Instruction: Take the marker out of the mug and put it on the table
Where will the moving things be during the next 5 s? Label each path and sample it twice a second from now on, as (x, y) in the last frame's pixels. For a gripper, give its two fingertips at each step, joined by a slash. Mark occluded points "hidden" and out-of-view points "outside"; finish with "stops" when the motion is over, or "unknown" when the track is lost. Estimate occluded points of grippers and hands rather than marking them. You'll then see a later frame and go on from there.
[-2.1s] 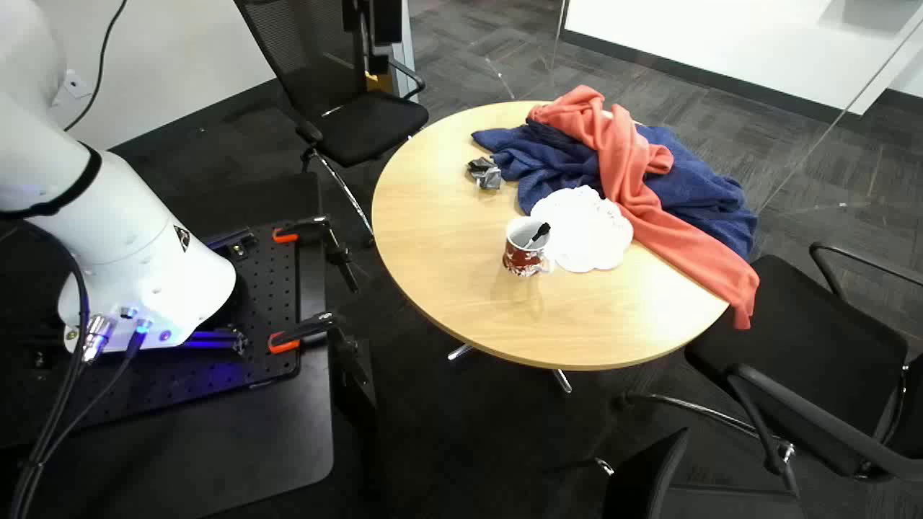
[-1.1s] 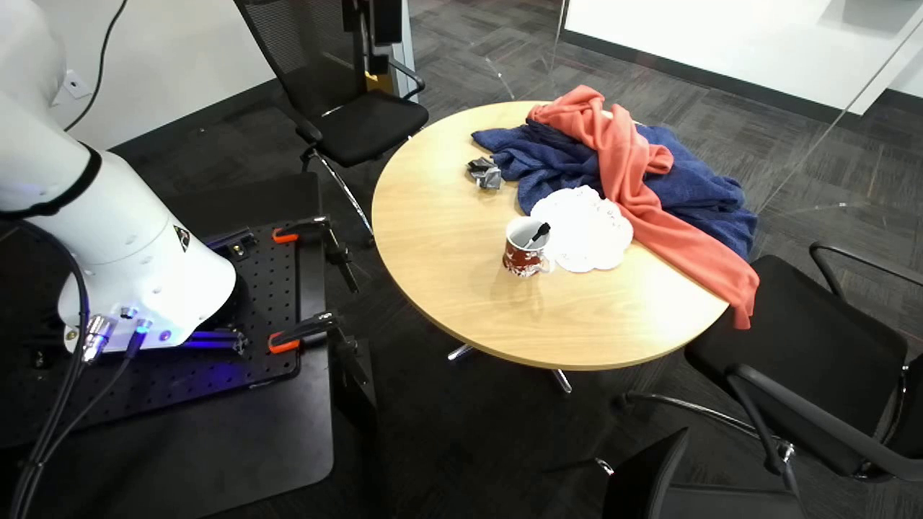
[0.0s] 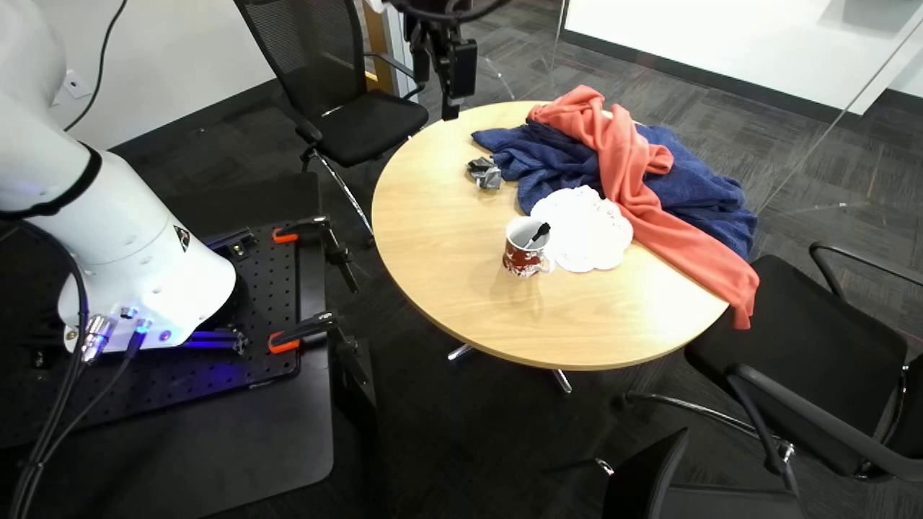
gripper: (451, 117)/(423, 83) (459, 139)/(431, 106) (461, 141)/(434, 108) (480, 162)/(456, 129) (495, 187)/(471, 156) (510, 212)/(487, 182) (510, 213)/(486, 184) (523, 220)/(500, 190) (534, 232)/(513, 203) (532, 234)/(520, 217) (534, 238)/(525, 225)

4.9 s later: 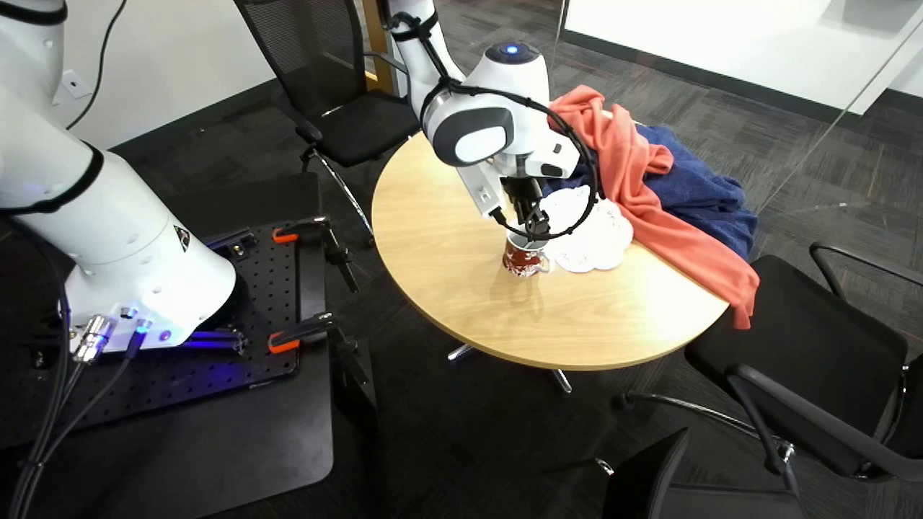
white marker with black cap: (532, 242) (532, 242) (532, 243) (530, 246) (529, 242) (530, 216) (513, 186) (473, 187) (432, 187) (415, 191) (414, 187)
gripper: (535, 239)/(525, 224) (535, 239)/(528, 229) (537, 244)/(530, 234) (538, 247)/(533, 240) (537, 241)/(535, 238) (543, 213)/(541, 210) (526, 180)/(523, 177) (475, 164)/(472, 162) (437, 179)/(434, 176) (426, 187)/(422, 184) (423, 179)/(420, 177)

